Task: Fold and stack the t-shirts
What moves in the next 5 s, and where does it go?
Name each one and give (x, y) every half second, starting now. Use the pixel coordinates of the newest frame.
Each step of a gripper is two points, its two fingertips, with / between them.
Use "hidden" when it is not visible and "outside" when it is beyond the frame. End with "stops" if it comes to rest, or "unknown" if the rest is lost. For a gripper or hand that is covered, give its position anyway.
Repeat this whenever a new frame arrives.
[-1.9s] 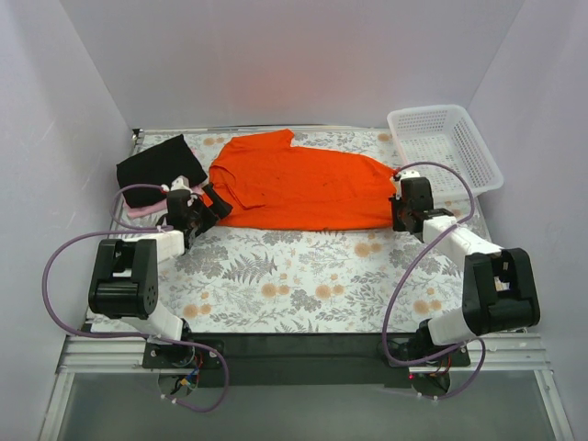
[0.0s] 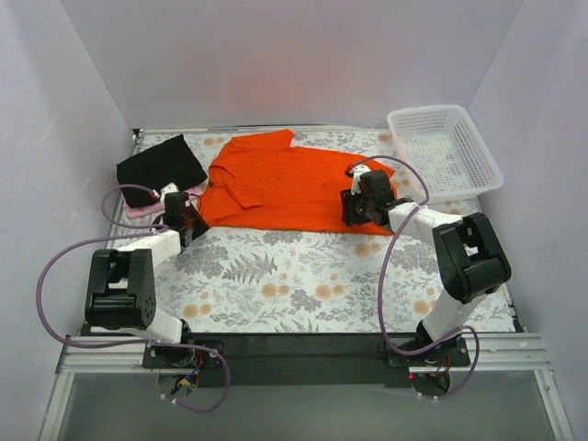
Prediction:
robot's left gripper: (197, 229)/(204, 224) (197, 229)/(204, 224) (195, 226)/(203, 221) (197, 226)/(200, 224) (192, 220)/(195, 218) (193, 224)/(196, 222) (195, 224)/(199, 222) (199, 220)/(204, 217) (186, 212)/(211, 201) (219, 200)/(240, 192) (226, 204)/(246, 197)
robot's right gripper: (343, 218)/(353, 215) (343, 220)/(353, 217) (343, 220)/(353, 217) (347, 223)/(357, 220) (356, 223)/(367, 221) (372, 227)/(384, 226) (380, 230)/(393, 228) (383, 226)/(395, 225) (381, 226)/(392, 225) (370, 222)/(382, 219) (368, 221)/(380, 218)

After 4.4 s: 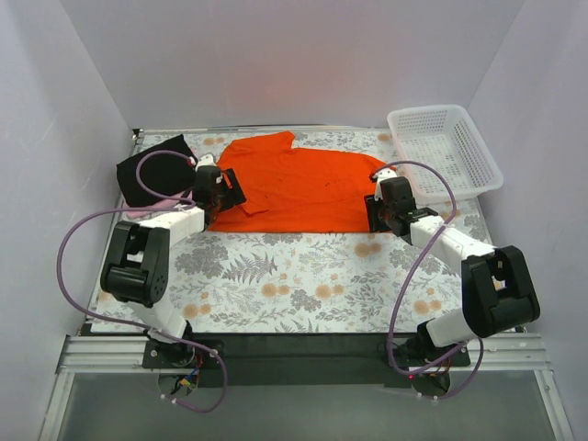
robot's left gripper: (221, 202)/(242, 194) (227, 203)/(246, 196) (235, 199)/(244, 196) (240, 196)/(243, 195) (243, 191)/(245, 190) (239, 187)/(248, 184) (235, 202)/(254, 195) (243, 205)/(260, 199) (246, 206)/(261, 200) (249, 204)/(261, 200) (258, 201)/(261, 200)
robot's right gripper: (370, 223)/(382, 220) (368, 221)/(380, 218) (366, 224)/(378, 221) (365, 227)/(376, 224) (363, 229)/(374, 226) stops

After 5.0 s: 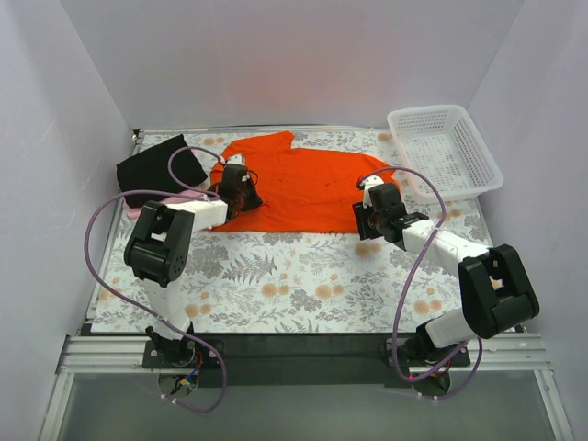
orange t-shirt: (295, 187) (295, 187) (295, 187) (295, 187) (296, 189) (297, 198) (298, 207) (299, 211) (300, 212) (300, 214) (298, 223)
robot's left gripper: (258, 201)/(261, 200) (255, 189)/(268, 186) (243, 175)/(270, 169) (230, 214)/(257, 207) (230, 220)/(256, 211) (227, 231)/(252, 220) (225, 243)/(249, 230) (223, 247)/(249, 234) (229, 224)/(256, 213) (229, 235)/(256, 223) (225, 248)/(251, 235)
robot's right gripper: (359, 230)/(370, 226) (359, 231)/(371, 228) (360, 231)/(372, 227) (354, 212)/(366, 208) (354, 220)/(365, 217) (353, 231)/(365, 229) (353, 246)/(365, 243) (353, 246)/(366, 243) (342, 222)/(354, 219) (346, 238)/(357, 235) (343, 252)/(354, 248)

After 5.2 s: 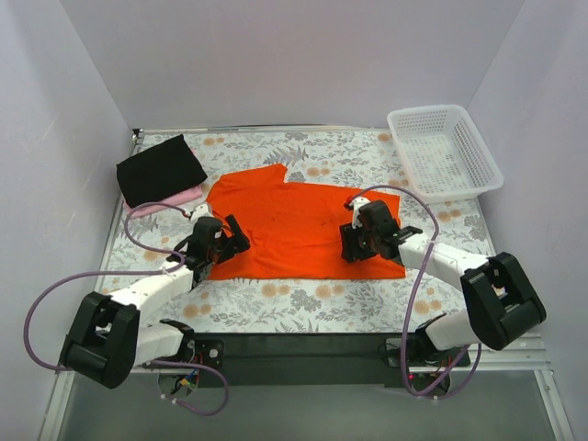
robot's left gripper: (221, 252)/(248, 239) (220, 231)/(248, 219) (220, 232)/(249, 221) (221, 230)/(249, 219) (222, 231)/(250, 221) (224, 216)/(253, 206) (245, 171)/(274, 169) (249, 168)/(276, 169) (248, 166)/(270, 167) (257, 170)/(260, 170) (253, 178)/(256, 178)
robot's right gripper: (342, 254)/(355, 250) (358, 183)/(372, 181) (376, 194)/(389, 193) (380, 195)/(394, 195) (382, 195)/(391, 195) (382, 194)/(384, 194) (379, 196)/(381, 196) stops

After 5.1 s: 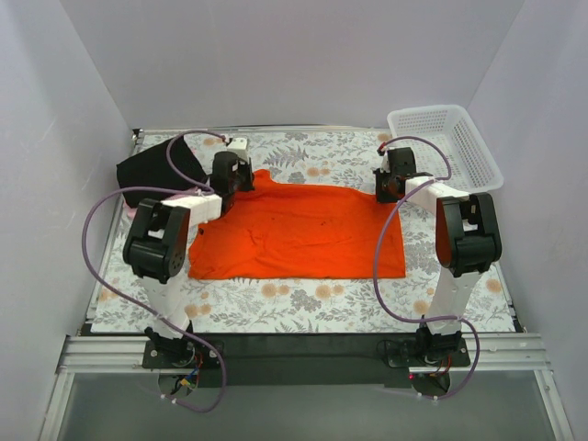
orange t-shirt: (298, 229) (298, 235) (298, 236) (298, 236) (298, 236) (298, 237) stops
robot's left gripper: (251, 176)/(254, 176) (242, 206)/(262, 209) (234, 158)/(258, 158) (236, 189)/(254, 188) (244, 194)/(247, 193) (241, 197)/(244, 197) (238, 193)/(241, 193) (229, 202)/(232, 202) (220, 207)/(224, 207) (202, 208)/(222, 203) (240, 197)/(261, 197)
robot's right gripper: (377, 199)/(379, 199) (376, 199)/(378, 199) (375, 200)/(377, 200) (374, 203)/(376, 203) (374, 204)/(375, 204) (374, 204)/(376, 204) (375, 208)/(376, 208) (378, 213)/(381, 213) (381, 220)/(384, 220) (388, 229)/(392, 229) (380, 229)/(398, 227)

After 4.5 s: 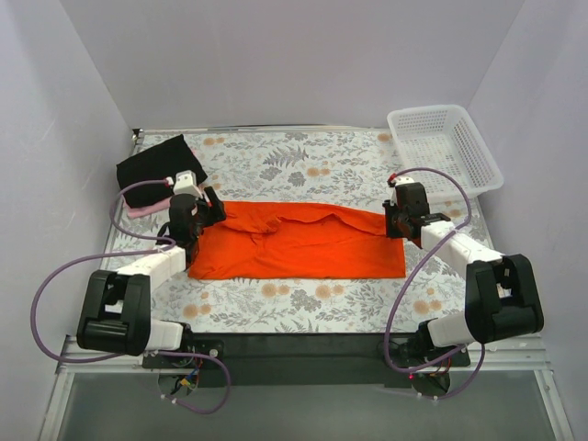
robot's left gripper: (202, 208)/(222, 203) (242, 197)/(262, 196) (249, 209)/(269, 209) (249, 212)/(266, 210) (251, 214)/(257, 213) (245, 213)/(248, 212) (235, 221)/(238, 220) (232, 221)/(235, 220) (230, 223)/(233, 222) (228, 222)/(231, 221) (219, 224)/(222, 223)

